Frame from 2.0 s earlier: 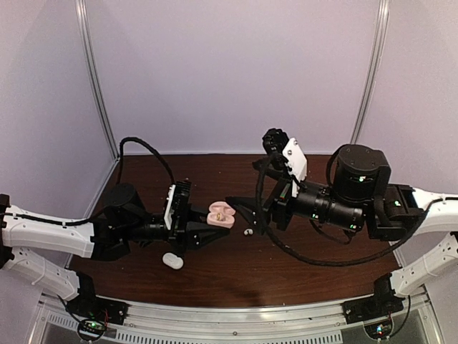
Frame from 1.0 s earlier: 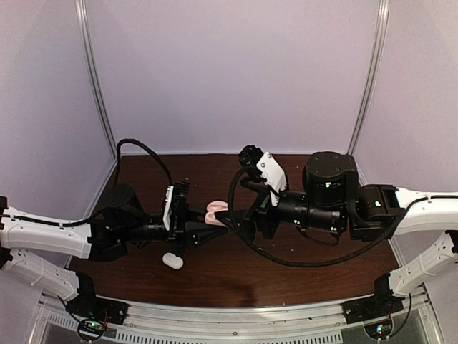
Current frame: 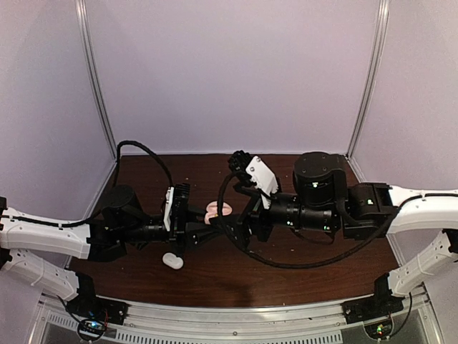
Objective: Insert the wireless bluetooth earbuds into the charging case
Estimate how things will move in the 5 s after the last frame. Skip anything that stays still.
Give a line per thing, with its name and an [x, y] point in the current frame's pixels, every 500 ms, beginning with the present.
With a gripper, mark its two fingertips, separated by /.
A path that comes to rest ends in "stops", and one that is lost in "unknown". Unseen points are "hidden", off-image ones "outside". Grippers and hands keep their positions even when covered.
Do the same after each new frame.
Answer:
pink charging case: [218, 214] [218, 211] [217, 212] [216, 212] [216, 213] [216, 212] [216, 212] [216, 213] [214, 213] [207, 212] [205, 214]
pink earbud: [213, 216] [211, 214] [211, 214] [211, 215] [210, 215] [210, 214] [210, 214] [210, 215] [208, 215] [202, 214] [200, 217]
robot's left gripper: [225, 219]/[225, 228] [224, 217]/[225, 226] [224, 218]/[224, 226] [223, 218]/[224, 226] [223, 219]/[224, 227] [222, 216]/[223, 224] [223, 218]/[223, 226] [223, 219]/[223, 228] [222, 219]/[222, 227] [213, 219]/[214, 226] [211, 220]/[212, 227]
robot's right gripper: [212, 220]/[235, 187] [216, 214]/[240, 185] [220, 218]/[243, 188] [229, 211]/[252, 184] [234, 211]/[257, 184] [232, 219]/[251, 191] [225, 219]/[243, 190] [226, 214]/[245, 187] [228, 213]/[246, 186] [262, 176]/[279, 168] [260, 207]/[274, 197]

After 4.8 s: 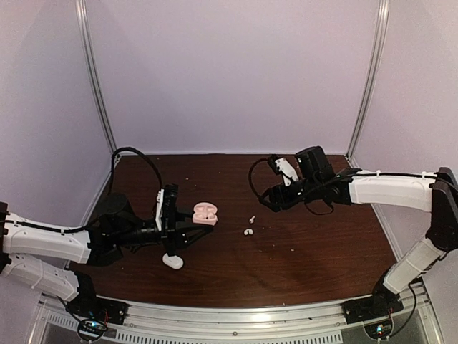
pink earbud: [252, 219] [252, 219] [252, 219] [252, 219] hidden hidden hidden hidden hidden [272, 250] [271, 249]
robot's left gripper: [211, 219]/[212, 226] [211, 220]/[212, 227] [211, 219]/[211, 226] [207, 220]/[208, 227] [206, 220]/[207, 227] [205, 218]/[206, 225] [205, 219]/[206, 225] [206, 220]/[207, 227] [207, 226]/[208, 233] stops
robot's right gripper: [261, 200]/[276, 193] [261, 217]/[275, 202] [258, 225]/[270, 208] [252, 222]/[263, 205] [251, 216]/[257, 207] [253, 216]/[257, 211] [255, 217]/[258, 215] [272, 231]/[275, 228] [272, 250]/[274, 247] [262, 250]/[270, 243] [273, 236]/[281, 229]

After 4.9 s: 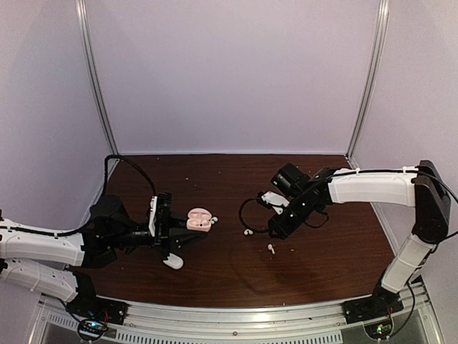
pink charging case: [199, 220] [198, 219] [198, 219] [198, 219] [198, 218] [198, 218] [197, 217] [195, 215] stops
pink earbud: [271, 249] [271, 249] hidden hidden hidden [268, 248] [267, 247] [267, 247] [266, 247] [265, 247] [264, 243]
robot's right gripper: [271, 236]/[280, 229] [284, 248]/[290, 242] [277, 255]/[287, 245] [268, 251]/[278, 241] [267, 251]/[276, 242] [269, 244]/[277, 235] [270, 250]/[277, 242] [268, 248]/[275, 241] [266, 248]/[271, 242] [263, 253]/[267, 247] [265, 252]/[268, 248]

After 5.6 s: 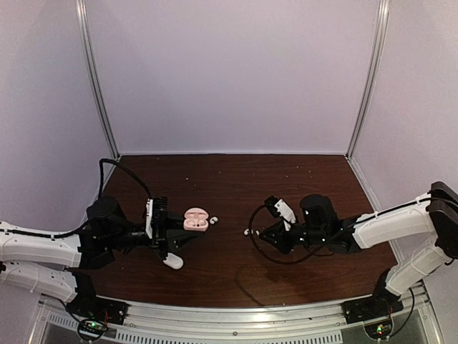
pink charging case: [196, 219] [198, 230] [204, 240] [218, 253] [219, 244] [210, 229] [210, 222] [210, 215] [211, 210] stops
pink earbud: [190, 223] [193, 234] [198, 243] [212, 254] [213, 248] [205, 234] [206, 227] [207, 220] [208, 215] stops
pink earbud: [258, 234] [255, 218] [236, 237] [234, 253] [228, 258] [218, 236] [219, 227] [220, 218] stops
robot's left gripper: [202, 223]/[203, 232] [202, 233]/[204, 241] [206, 241]/[207, 249] [221, 257]/[219, 265] [222, 249]/[221, 257] [214, 233]/[215, 241] [209, 213]/[213, 221] [209, 209]/[214, 217] [211, 209]/[216, 216] stops
robot's right gripper: [260, 237]/[262, 235] [258, 219]/[260, 216] [241, 234]/[242, 232] [239, 254]/[240, 251] [232, 258]/[233, 255] [221, 237]/[223, 235] [219, 220]/[222, 220] [223, 210]/[224, 210] stops

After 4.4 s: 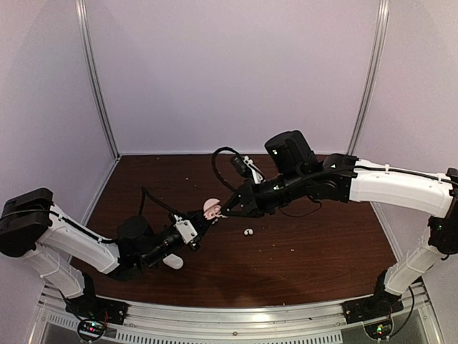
pink earbud: [221, 216] [220, 216] [220, 215] [220, 217] [220, 217] [220, 215] [220, 213] [220, 212] [221, 210] [221, 207] [222, 205]
robot's right gripper: [223, 212]/[225, 212] [222, 211]/[223, 211] [221, 210]/[223, 211] [221, 212]/[223, 212] [220, 212]/[223, 213] [220, 211]/[223, 211] [221, 208]/[223, 208] [219, 206]/[224, 207] [217, 203]/[224, 205] [216, 197]/[229, 200] [233, 180]/[244, 178]

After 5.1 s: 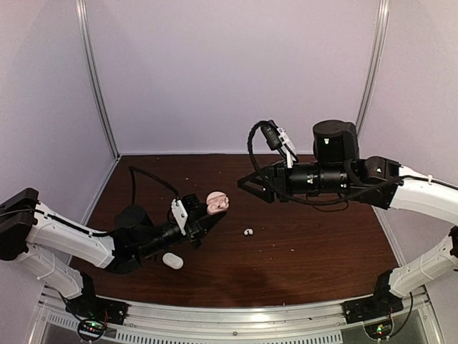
pink charging case: [218, 203] [218, 203] [221, 209] [222, 210] [222, 209] [224, 210] [225, 211] stops
pink earbud: [213, 206] [214, 207] [216, 213] [216, 214] [216, 214] [218, 215] [219, 215] [219, 215] [220, 214] hidden hidden
pink earbud: [223, 204] [223, 205] [225, 213] [227, 214] [227, 214] [229, 214] [230, 214] [230, 214] hidden hidden hidden
robot's left gripper: [221, 205]/[225, 212] [224, 206]/[228, 214] [228, 213]/[231, 221] [229, 214]/[231, 222] [228, 213]/[231, 221] [230, 214]/[232, 222] [231, 214]/[234, 222] stops
robot's right gripper: [238, 184]/[248, 178] [232, 203]/[242, 187] [227, 218]/[237, 197] [227, 220]/[236, 201] [225, 223]/[233, 206] [228, 221]/[237, 202] [227, 222]/[234, 207] [227, 223]/[235, 206] [232, 219]/[241, 201] [230, 222]/[238, 207] [230, 221]/[238, 206]

